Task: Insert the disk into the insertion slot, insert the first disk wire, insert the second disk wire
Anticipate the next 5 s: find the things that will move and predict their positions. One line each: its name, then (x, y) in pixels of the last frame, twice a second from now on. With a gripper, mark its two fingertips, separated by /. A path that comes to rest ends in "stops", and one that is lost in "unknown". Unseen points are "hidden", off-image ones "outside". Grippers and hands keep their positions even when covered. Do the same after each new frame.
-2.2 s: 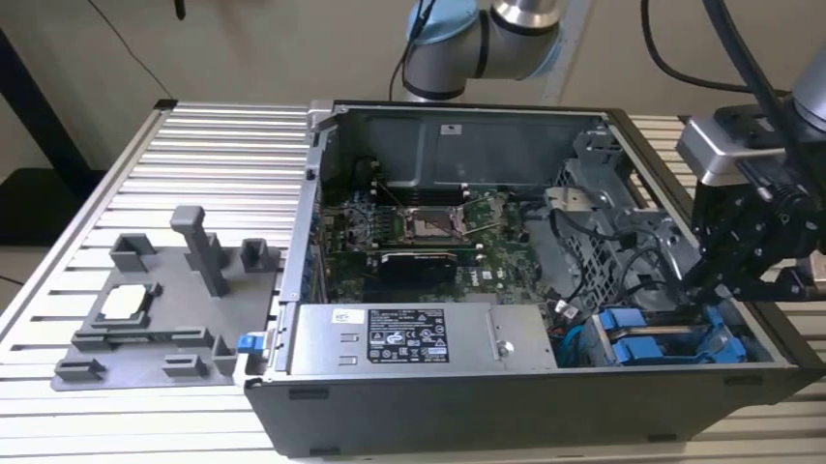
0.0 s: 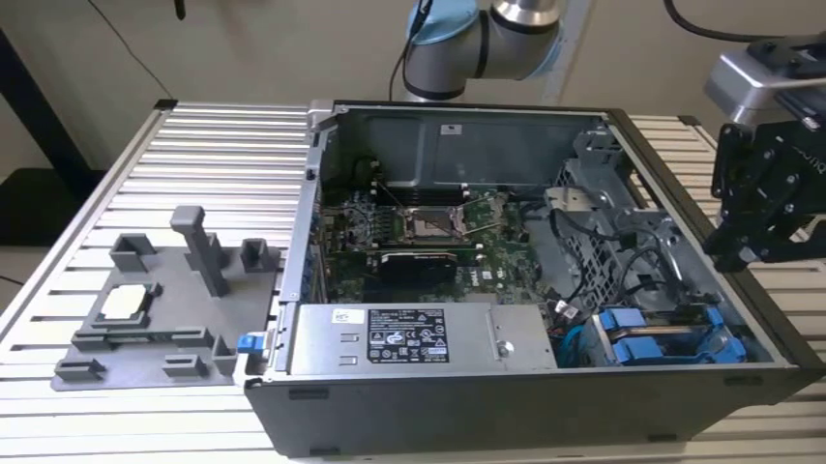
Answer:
gripper: (716, 251)/(728, 267) (704, 235)/(715, 250) (694, 222)/(704, 236) (686, 219)/(695, 233) (671, 219)/(680, 233) (660, 220)/(668, 233) (649, 220)/(657, 234) (644, 226)/(653, 239) (641, 229)/(651, 243) (635, 226)/(646, 239) (630, 225)/(640, 238)

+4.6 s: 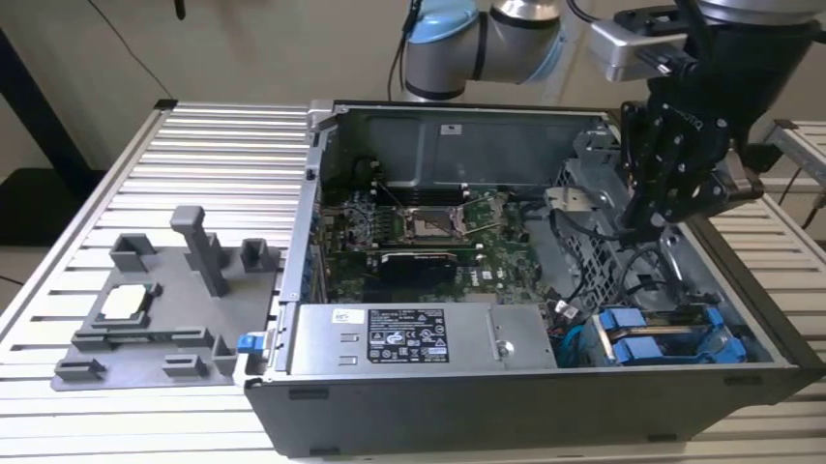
black disk cable with connector: (581, 235) (581, 235) (581, 235) (581, 235) (580, 234) (579, 232) (578, 232) (579, 233) (583, 236) (587, 238) (596, 242)
gripper: (634, 225)/(645, 238) (629, 225)/(640, 238) (624, 226)/(635, 238) (619, 227)/(630, 240) (617, 229)/(628, 242) (618, 230)/(628, 241) (620, 233)/(625, 238) (621, 234)/(625, 239) (626, 240)/(631, 245) (635, 250)/(640, 255) (645, 260)/(650, 265)

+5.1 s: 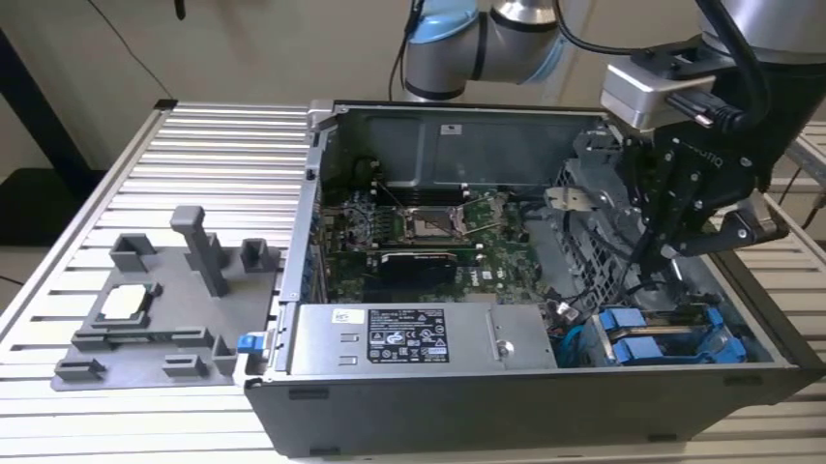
black disk cable with connector: (598, 242) (607, 248) (616, 253) (625, 258) stops
gripper: (647, 261)/(653, 267) (659, 271)/(665, 276) (672, 279)/(678, 285) (685, 289)/(691, 295) (697, 298)/(704, 304) (695, 292)/(701, 299) (685, 278)/(691, 285) (683, 276)/(688, 282) (681, 277)/(686, 284) stops

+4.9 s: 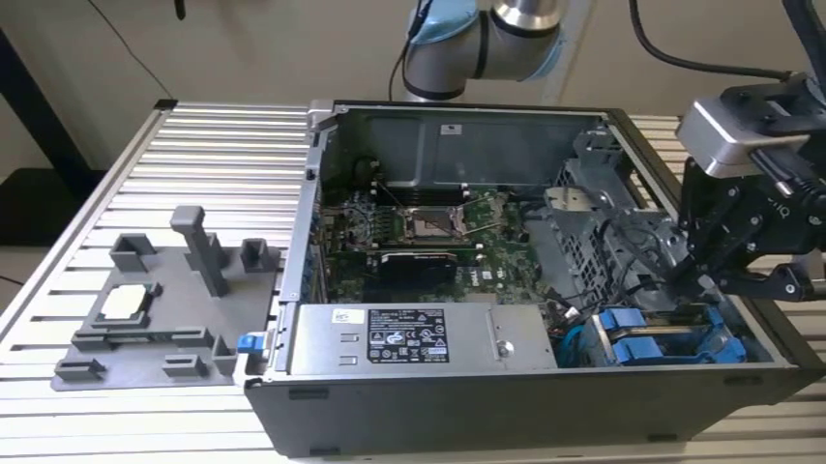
gripper: (682, 282)/(686, 289) (682, 284)/(687, 290) (681, 287)/(685, 294) (679, 290)/(683, 297) (677, 293)/(680, 299) (677, 294)/(680, 300) (675, 296)/(679, 302) (672, 299)/(676, 306) (671, 302)/(674, 308) stops

